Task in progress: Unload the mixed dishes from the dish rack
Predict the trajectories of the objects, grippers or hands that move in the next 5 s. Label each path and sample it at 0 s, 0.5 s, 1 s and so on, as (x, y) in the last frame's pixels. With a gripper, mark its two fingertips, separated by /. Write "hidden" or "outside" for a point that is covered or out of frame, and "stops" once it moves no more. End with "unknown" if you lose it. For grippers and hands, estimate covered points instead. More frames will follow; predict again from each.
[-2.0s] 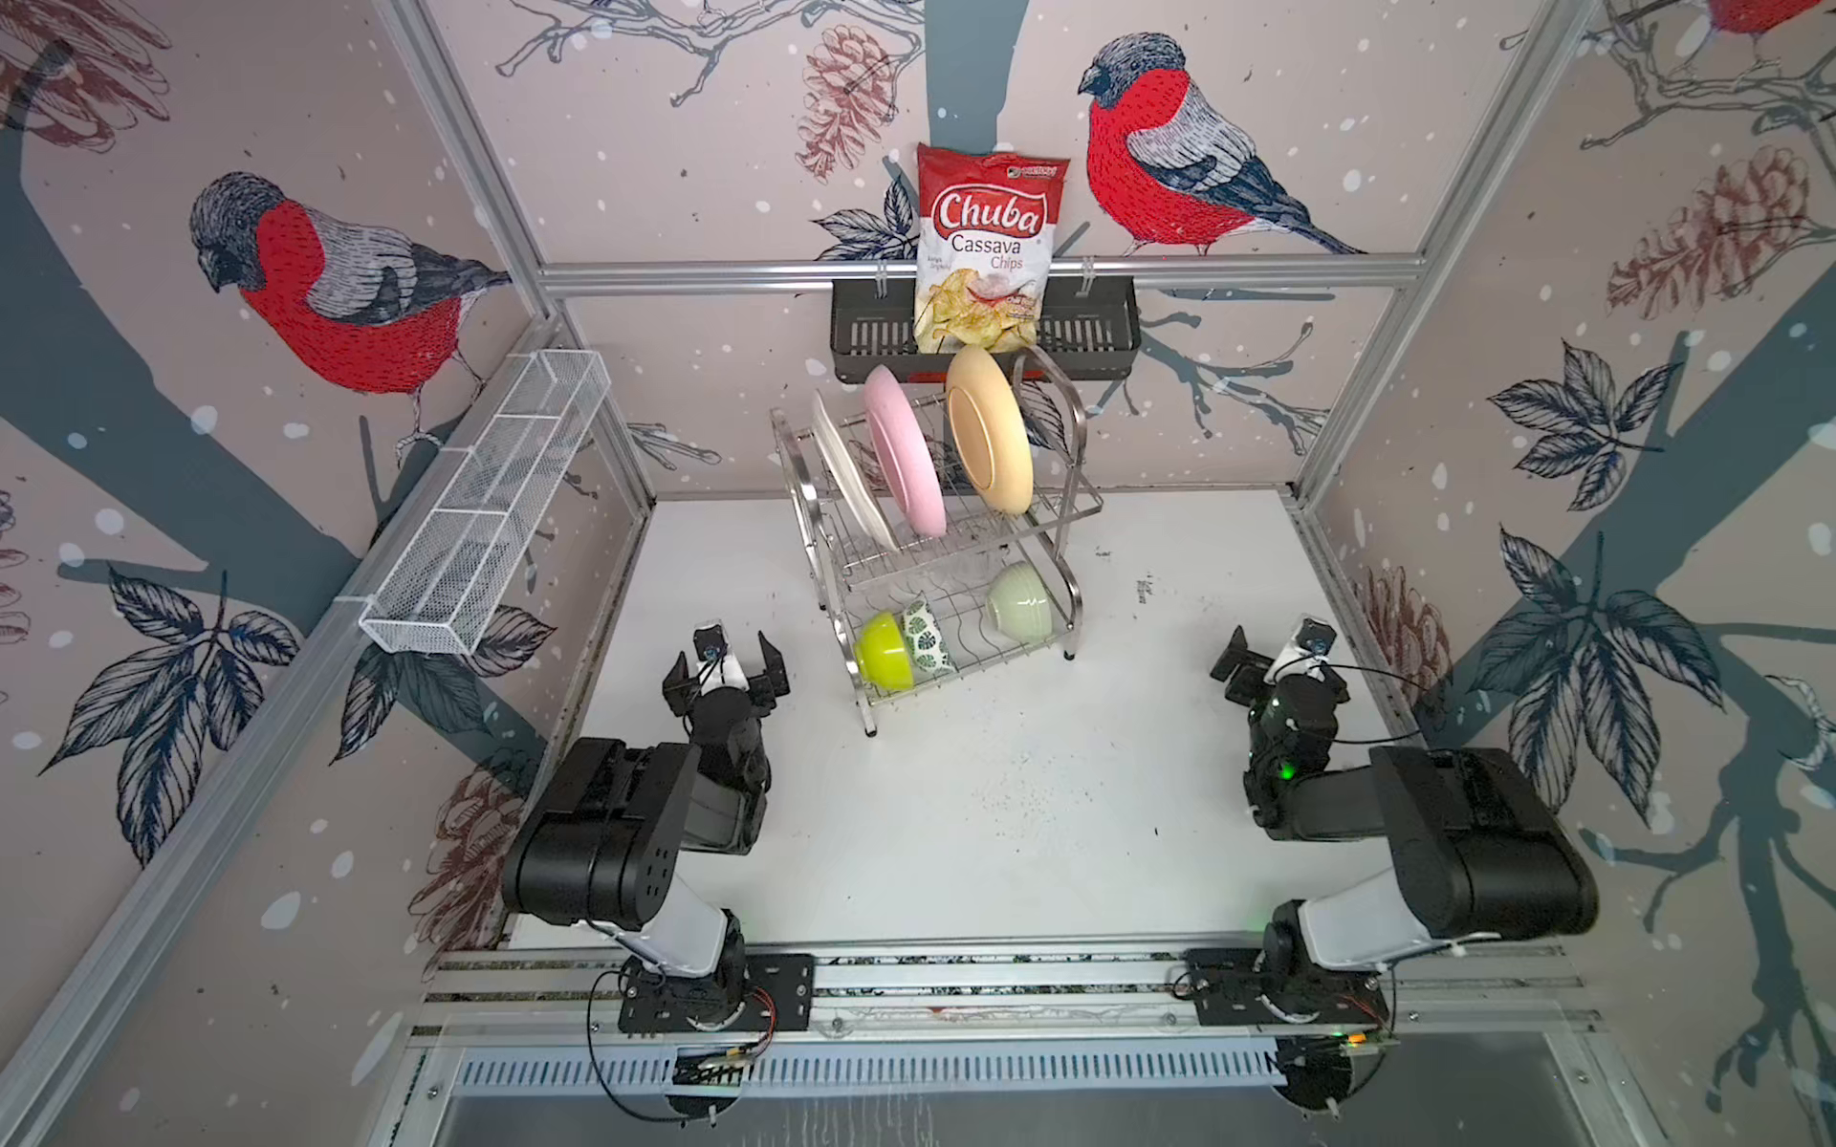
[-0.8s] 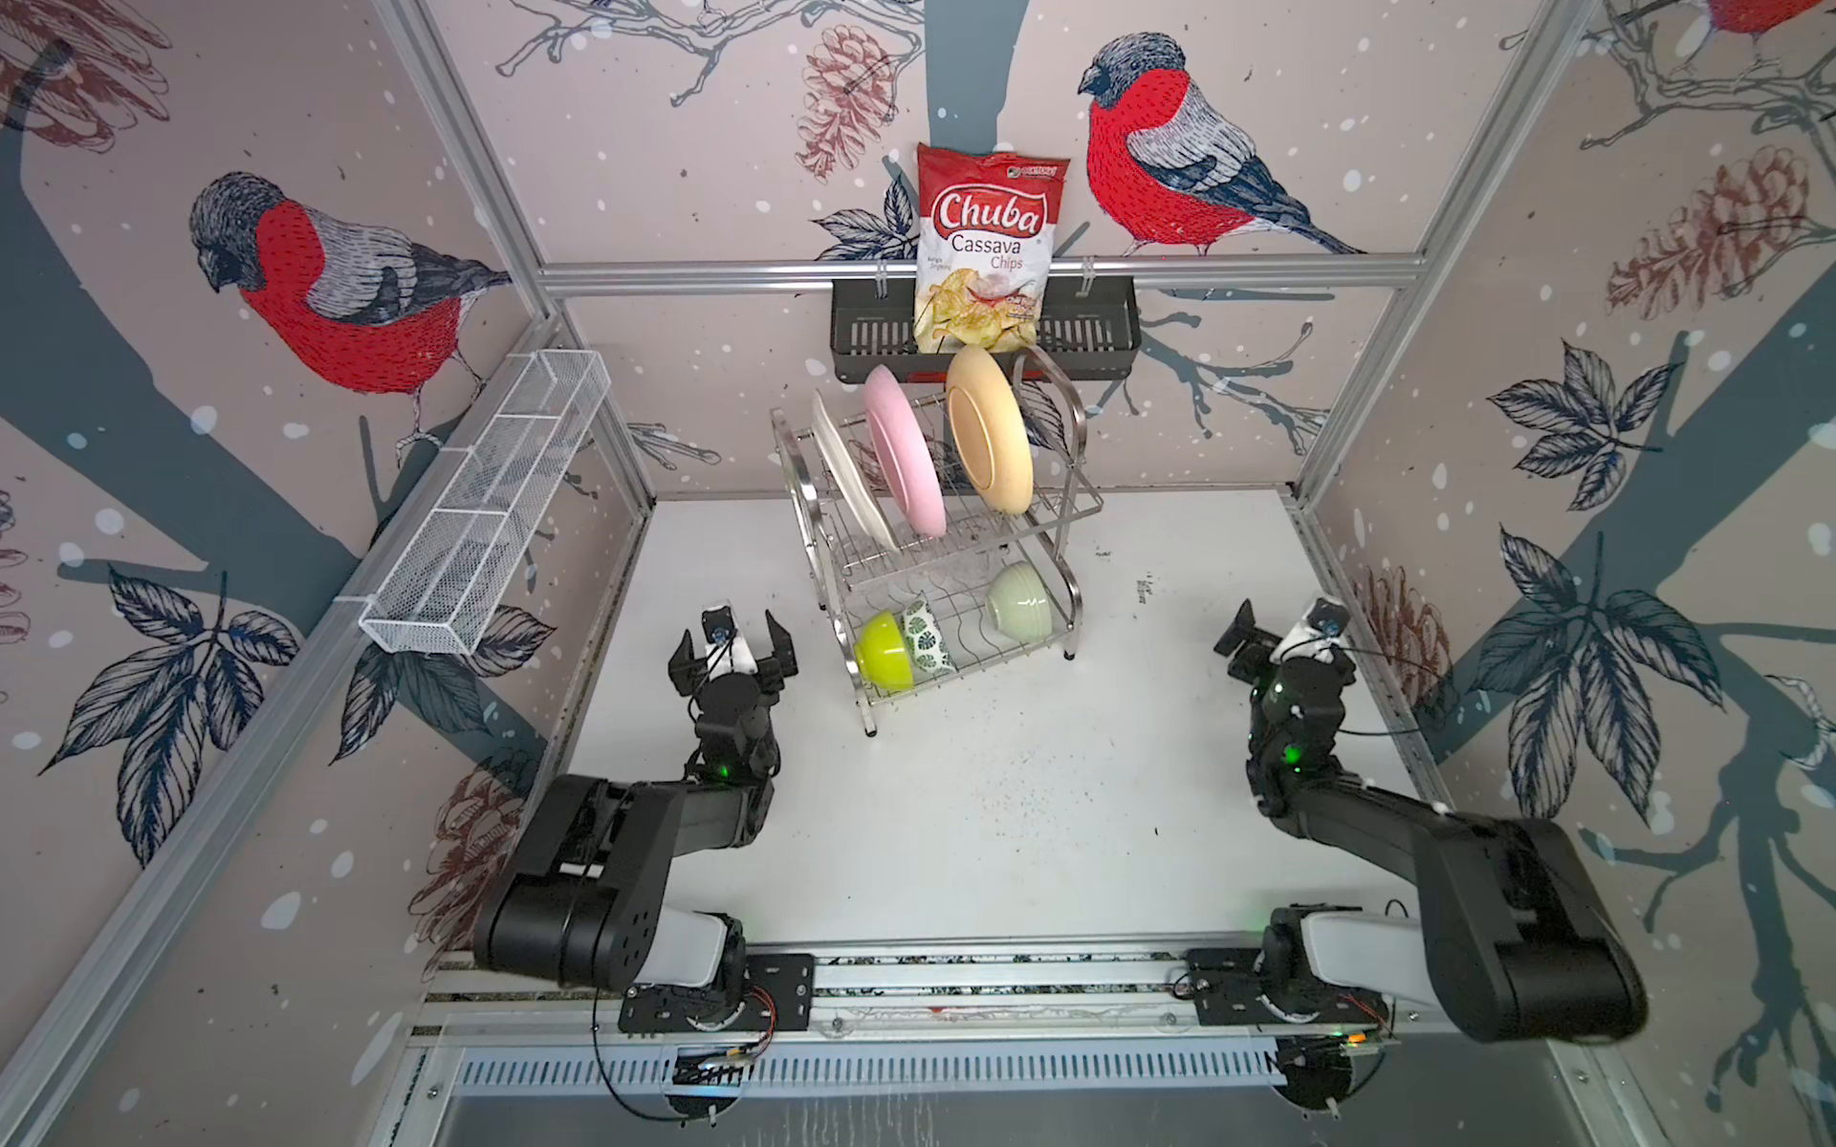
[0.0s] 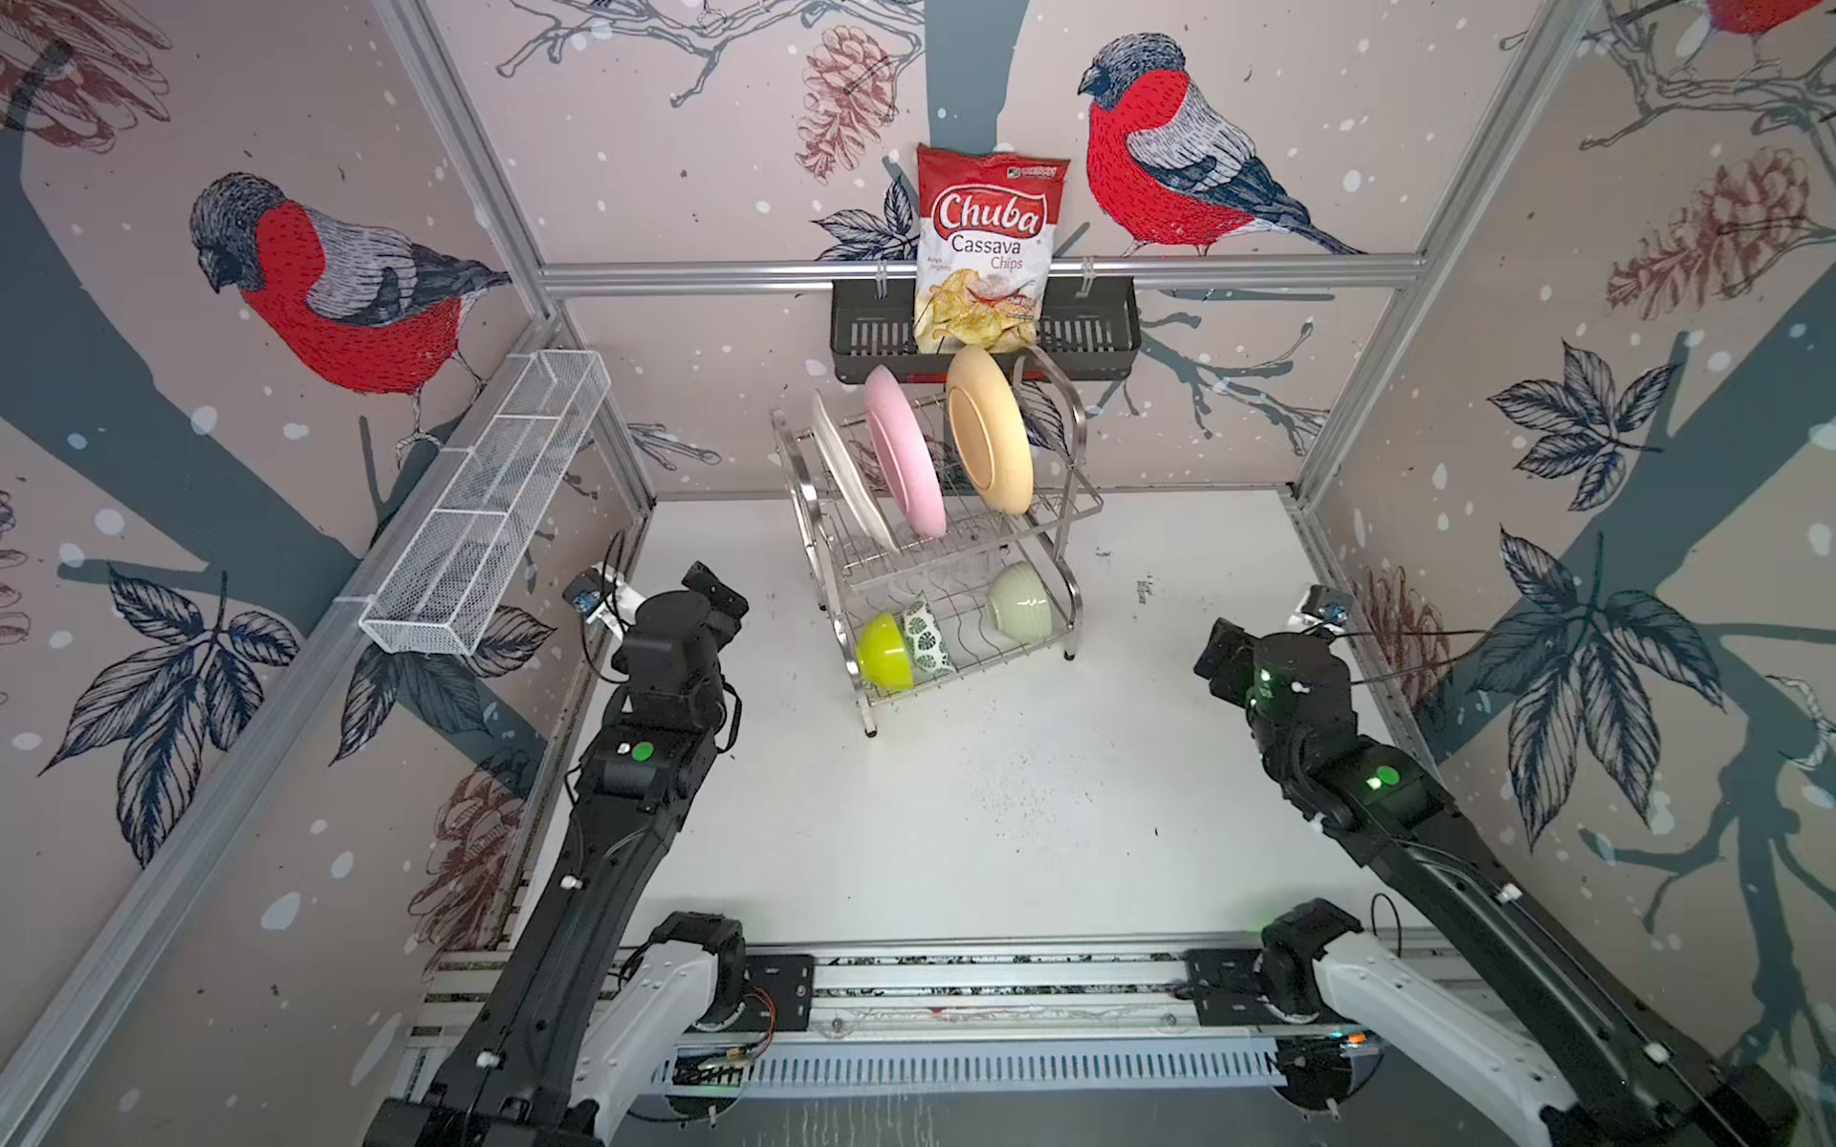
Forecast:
two-tier metal dish rack: (941, 536) (941, 536) (941, 536) (941, 536) (941, 536) (940, 536) (945, 533) (993, 530) (1026, 527) stops
yellow plate: (990, 430) (990, 430) (990, 430) (990, 430) (990, 430) (989, 431) (997, 434) (1046, 439) (1082, 440) stops
pink plate: (904, 450) (904, 450) (904, 450) (904, 450) (904, 450) (903, 450) (910, 449) (956, 444) (991, 441) stops
white patterned plate: (852, 473) (852, 473) (852, 473) (852, 473) (852, 473) (852, 473) (859, 467) (907, 453) (942, 444) stops
lime green bowl: (884, 651) (884, 651) (884, 651) (884, 651) (884, 651) (882, 650) (883, 646) (910, 635) (931, 626) stops
leaf-patterned bowl: (924, 639) (924, 639) (924, 639) (924, 639) (924, 639) (923, 639) (924, 636) (954, 631) (977, 626) stops
pale green bowl: (1021, 602) (1021, 602) (1021, 602) (1021, 602) (1021, 602) (1020, 603) (1022, 607) (1056, 618) (1082, 624) stops
robot's left gripper: (653, 617)/(701, 567) (695, 583)/(742, 542) (715, 555)/(759, 522) (749, 529)/(793, 502) (770, 501)/(813, 477) (786, 488)/(814, 472) (811, 468)/(822, 462) (860, 448)/(871, 445) (899, 430)/(910, 427) (883, 449)/(907, 439) (819, 488)/(863, 470)
robot's right gripper: (1218, 623)/(1288, 652) (1183, 593)/(1221, 600) (1141, 502)/(1179, 502) (1080, 472)/(1123, 468) (1055, 427)/(1098, 418) (1050, 412)/(1085, 405) (1065, 420)/(1076, 417) (1123, 445)/(1135, 444) (1167, 436)/(1180, 436) (1169, 426)/(1205, 429) (1141, 436)/(1179, 435)

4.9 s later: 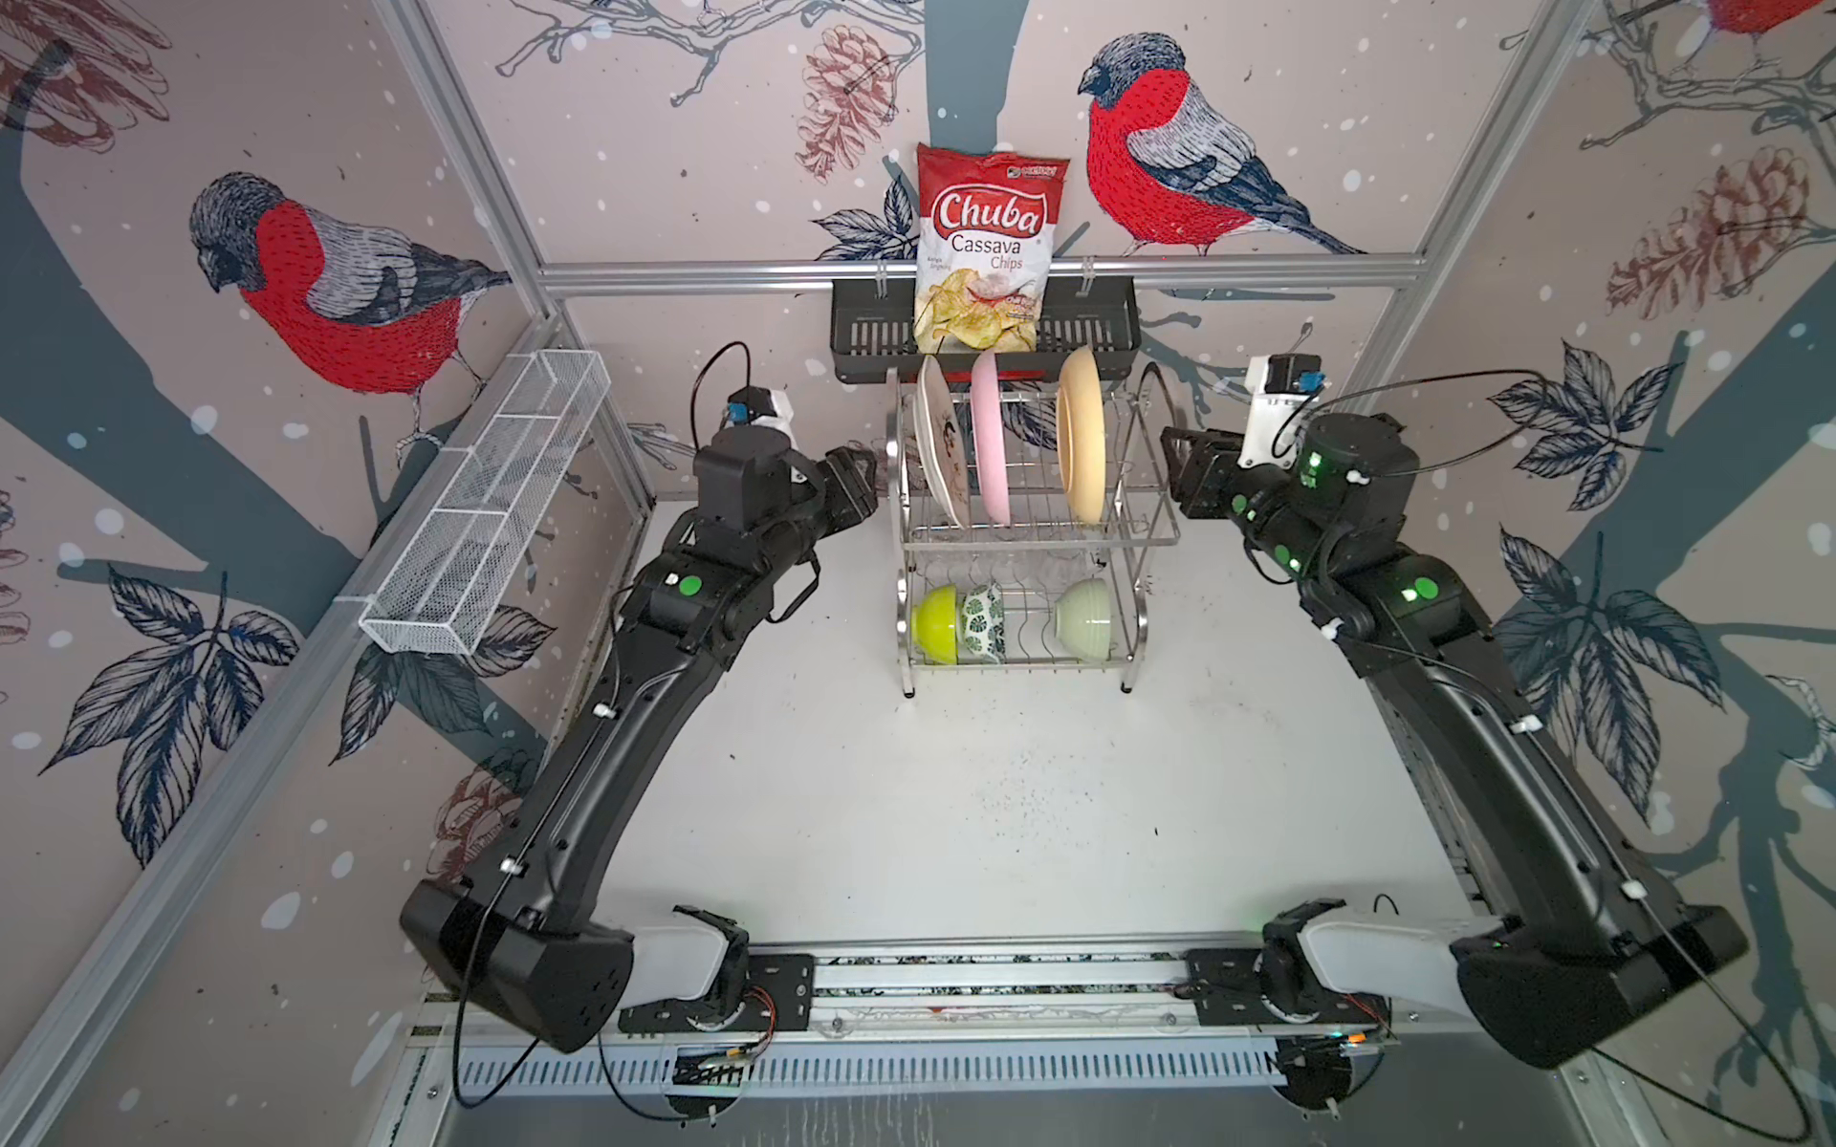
yellow plate: (1079, 436) (1079, 436) (1086, 436) (1089, 432) (1105, 411) (1077, 484) (1024, 606) (994, 694) (969, 719) stops
robot's left gripper: (832, 475)/(872, 457) (822, 509)/(873, 495) (853, 522)/(901, 511) (857, 529)/(904, 517) (855, 528)/(902, 515) (812, 516)/(874, 496) (789, 530)/(856, 509) (822, 590)/(882, 575) (873, 658)/(925, 648) (907, 691)/(916, 689) (919, 682)/(925, 680)
robot's right gripper: (1162, 433)/(1202, 435) (1092, 415)/(1127, 412) (1067, 423)/(1086, 421) (1071, 424)/(1081, 423) (1089, 404)/(1099, 404) (1065, 474)/(1076, 471) (1008, 673)/(1019, 664) (966, 750)/(976, 740) (933, 776)/(938, 765) (921, 772)/(926, 761) (906, 774)/(927, 738)

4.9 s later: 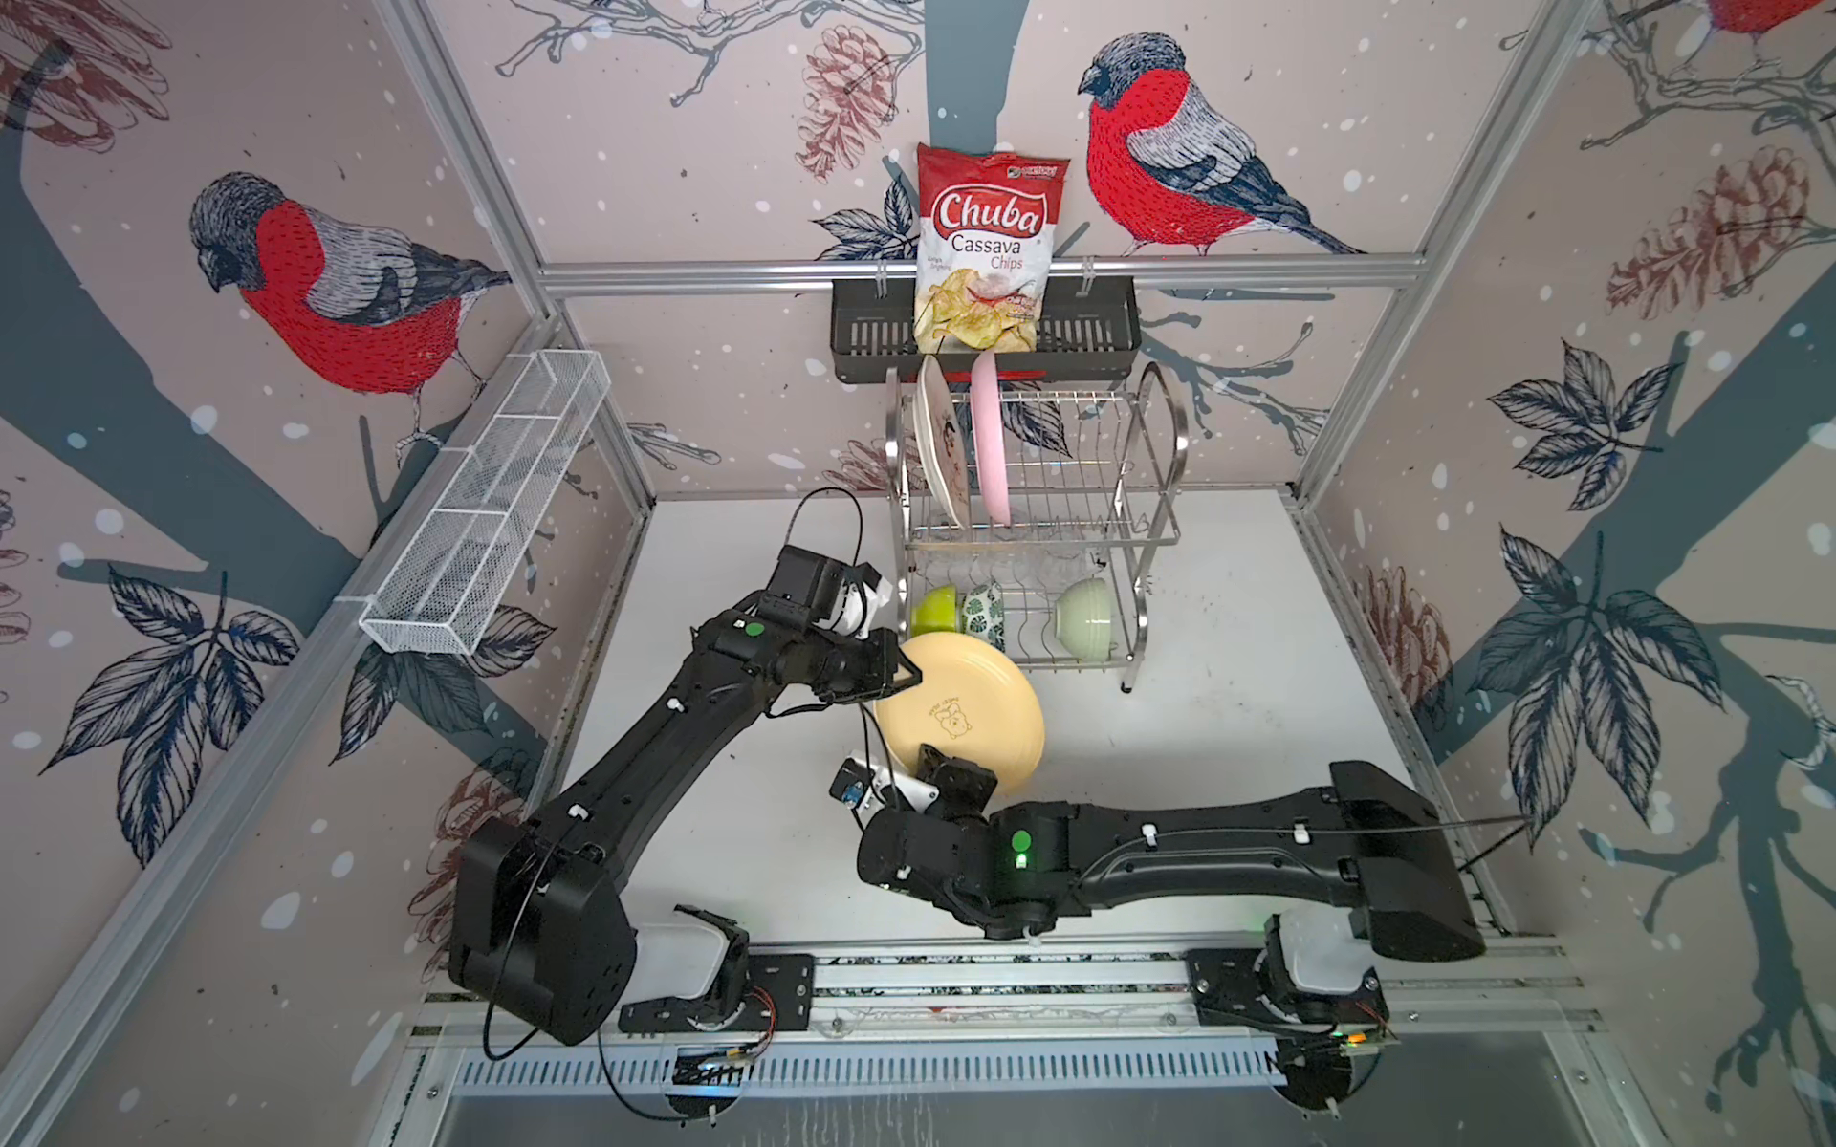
yellow plate: (955, 714) (970, 720) (967, 723) (965, 723) (967, 731) (998, 774) (1022, 796) stops
robot's left gripper: (915, 680)/(921, 678) (925, 684)/(931, 682) (926, 683)/(932, 682) (928, 675)/(935, 674) (918, 686)/(924, 685) (883, 677)/(930, 675) (876, 671)/(926, 670) (878, 667)/(928, 666) (867, 629)/(916, 624) (832, 558)/(884, 549) (798, 503)/(860, 494)
robot's right gripper: (916, 768)/(927, 746) (868, 806)/(914, 736) (1006, 693)/(1029, 685) (1046, 710)/(1067, 710) (1033, 723)/(1036, 724) (1065, 769)/(1069, 770) (1098, 799)/(1101, 800) (1098, 802)/(1102, 803) (1084, 786)/(1109, 792) (1116, 692)/(1161, 702) (1153, 558)/(1216, 560)

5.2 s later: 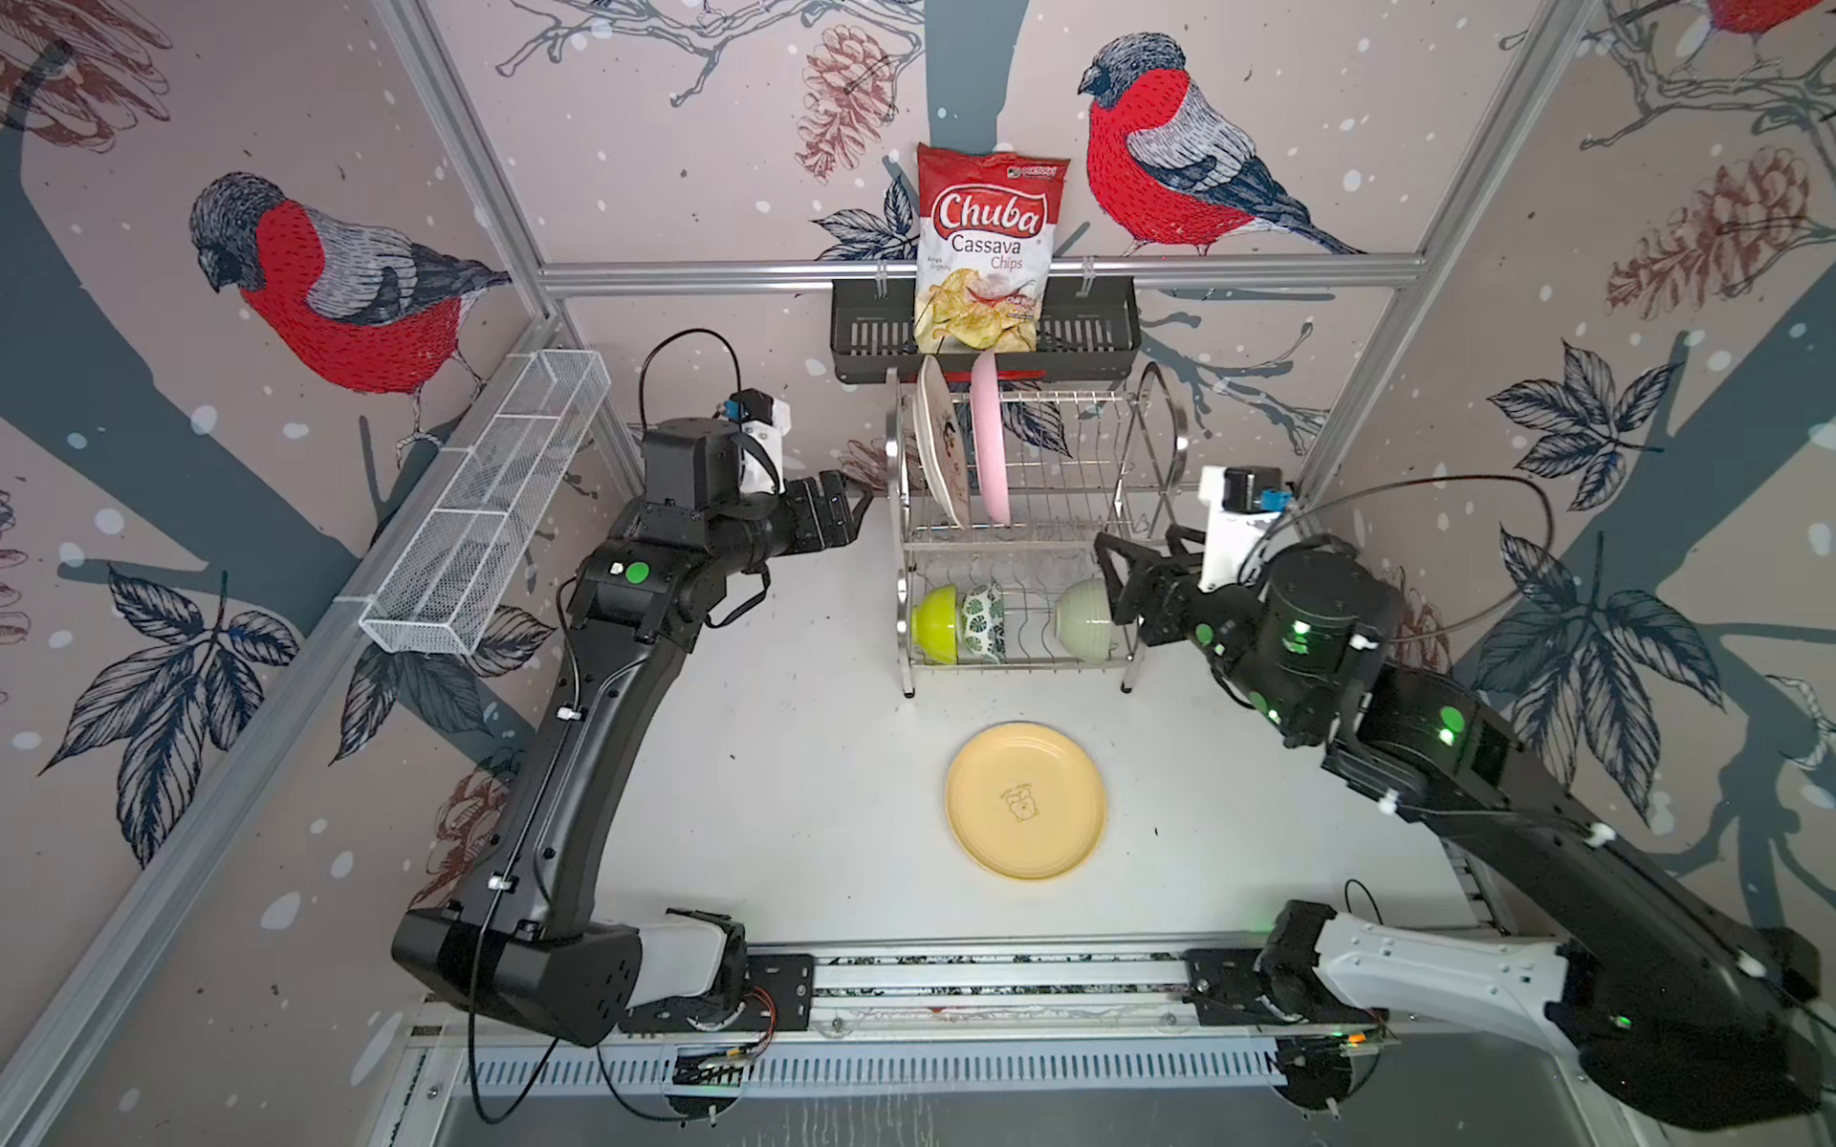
pink plate: (990, 439) (990, 439) (996, 429) (1004, 418) (1021, 399) (1013, 478) (930, 644) (908, 695) (917, 683) stops
robot's left gripper: (810, 500)/(870, 491) (842, 489)/(890, 481) (876, 465)/(904, 460) (891, 448)/(905, 446) (883, 453)/(900, 450) (826, 499)/(874, 490) (792, 572)/(858, 561) (829, 627)/(878, 619) (864, 646)/(868, 645) (872, 638)/(878, 637) (875, 637)/(881, 636)
robot's right gripper: (1097, 538)/(1165, 530) (989, 466)/(1053, 449) (984, 423)/(1032, 412) (985, 412)/(1000, 409) (1001, 393)/(1011, 392) (1004, 474)/(1015, 470) (912, 687)/(923, 677) (859, 750)/(866, 738) (869, 733)/(875, 723) (835, 754)/(883, 693) (929, 684)/(973, 647)

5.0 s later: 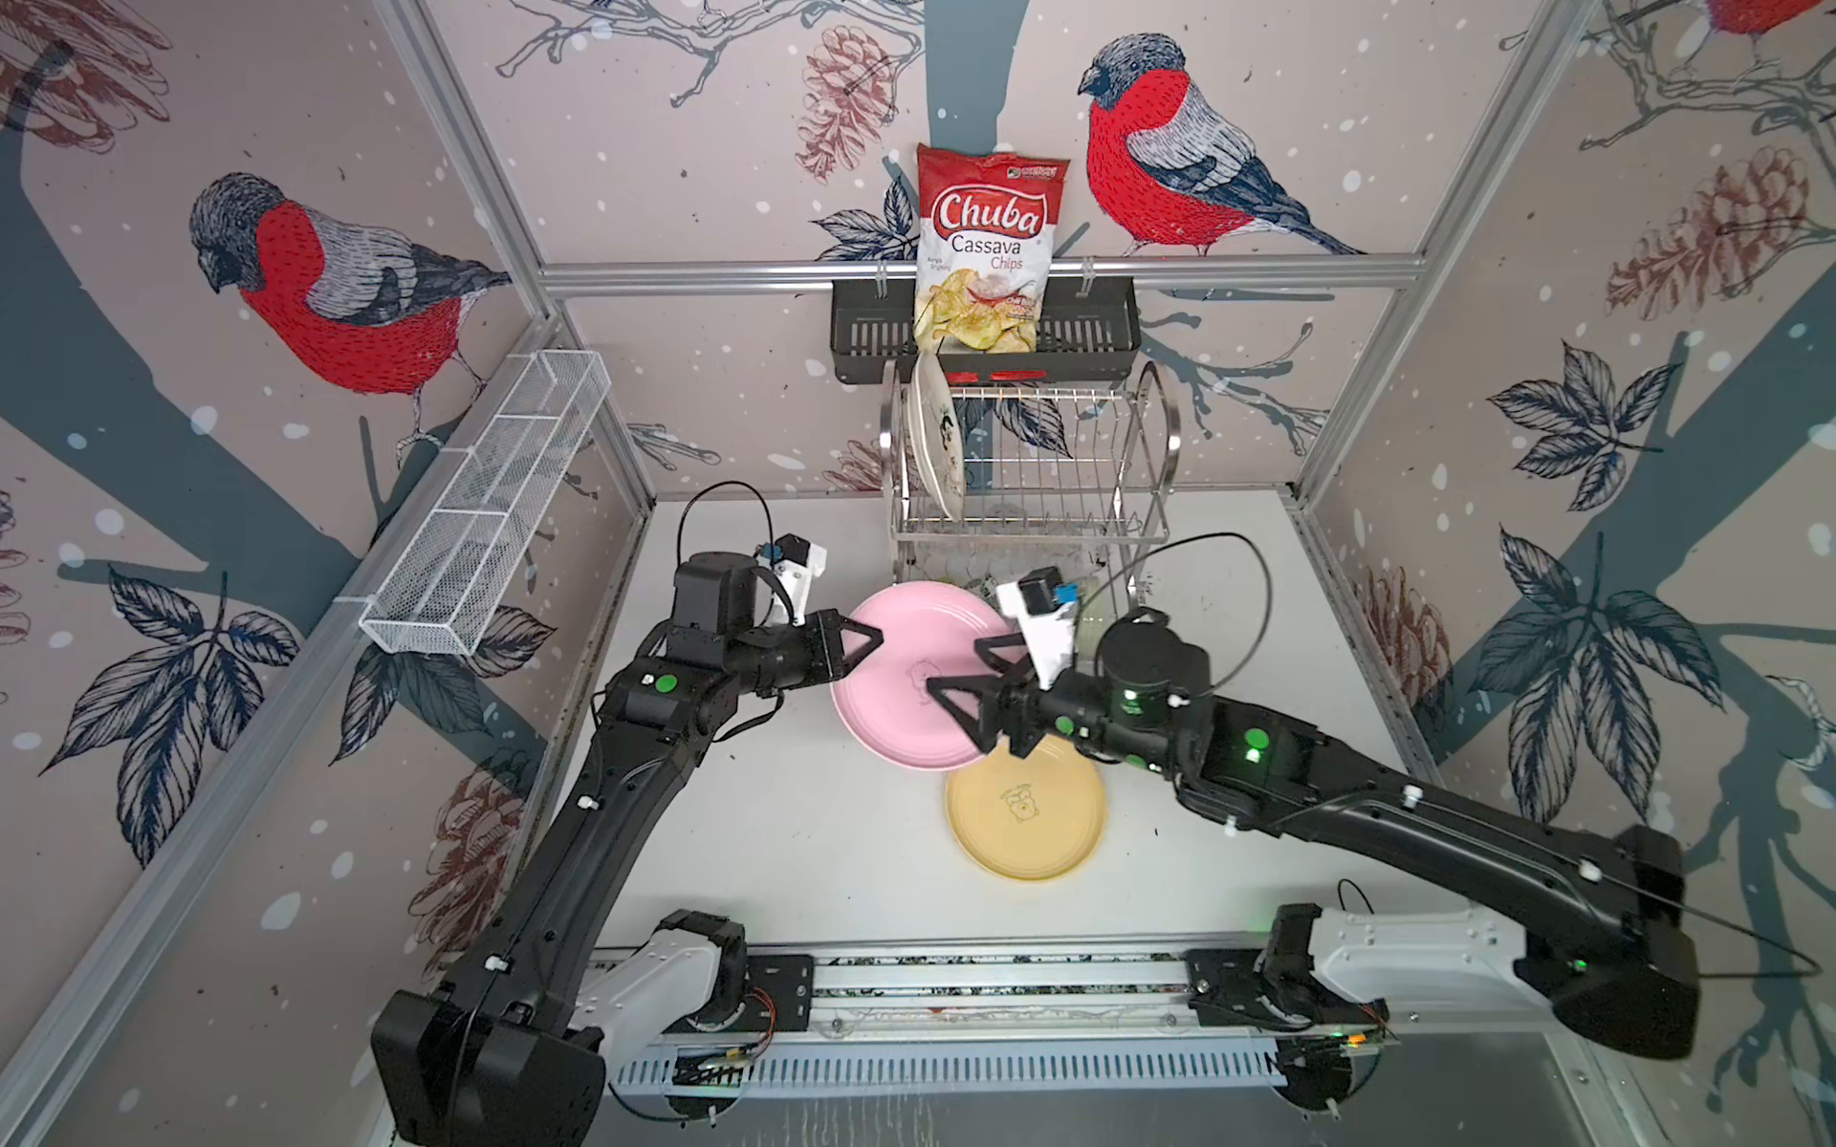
pink plate: (927, 677) (929, 677) (935, 688) (987, 754) (1024, 783) (1033, 795) stops
robot's left gripper: (875, 637)/(881, 636) (877, 640)/(883, 638) (886, 655)/(893, 654) (920, 697)/(963, 697) (939, 702)/(983, 704) (952, 729)/(997, 734) (945, 747)/(985, 751) (942, 760)/(979, 764) (923, 689)/(960, 694) (847, 604)/(896, 601) (850, 502)/(894, 494)
robot's right gripper: (929, 684)/(973, 647) (1011, 656)/(1044, 654) (1001, 672)/(1006, 672) (1057, 739)/(1062, 739) (1093, 776)/(1098, 777) (1105, 792)/(1110, 793) (1095, 791)/(1109, 794) (1089, 771)/(1122, 780) (1098, 701)/(1138, 708) (1024, 609)/(1083, 601) (936, 456)/(1005, 445)

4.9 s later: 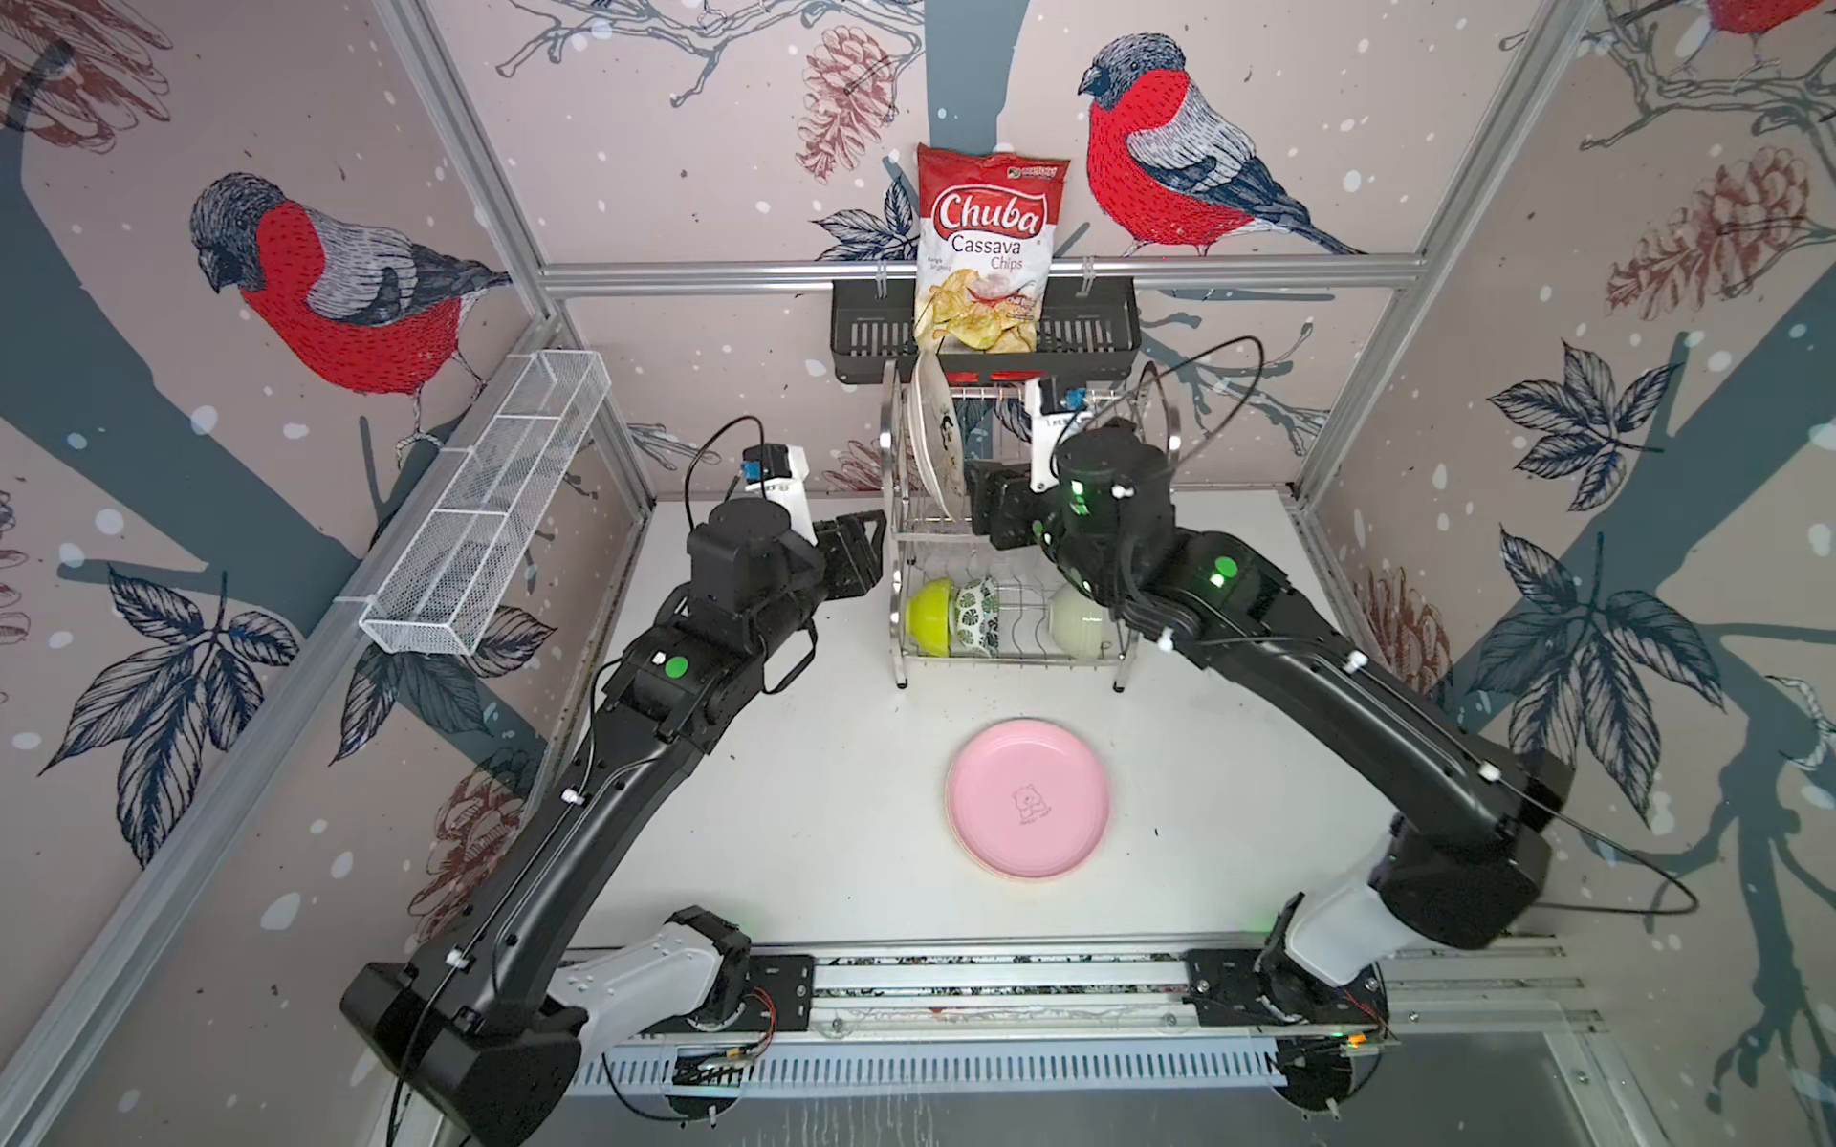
white patterned plate: (935, 436) (935, 436) (937, 436) (943, 433) (950, 432) (953, 430) (955, 427) (1014, 495) (1029, 579) (979, 654) (988, 671)
robot's left gripper: (839, 523)/(882, 515) (870, 485)/(903, 478) (888, 488)/(911, 482) (891, 489)/(909, 485) (896, 495)/(913, 490) (897, 497)/(914, 493) (888, 493)/(908, 488) (866, 486)/(903, 476) (834, 526)/(896, 514) (865, 597)/(930, 589) (882, 637)/(945, 625)
robot's right gripper: (963, 467)/(1028, 459) (907, 451)/(975, 435) (904, 453)/(952, 442) (907, 450)/(934, 444) (922, 443)/(939, 440) (924, 437)/(937, 435) (940, 439)/(953, 437) (1003, 485)/(1018, 481) (1022, 624)/(1037, 616) (980, 709)/(993, 699) (968, 718)/(980, 709)

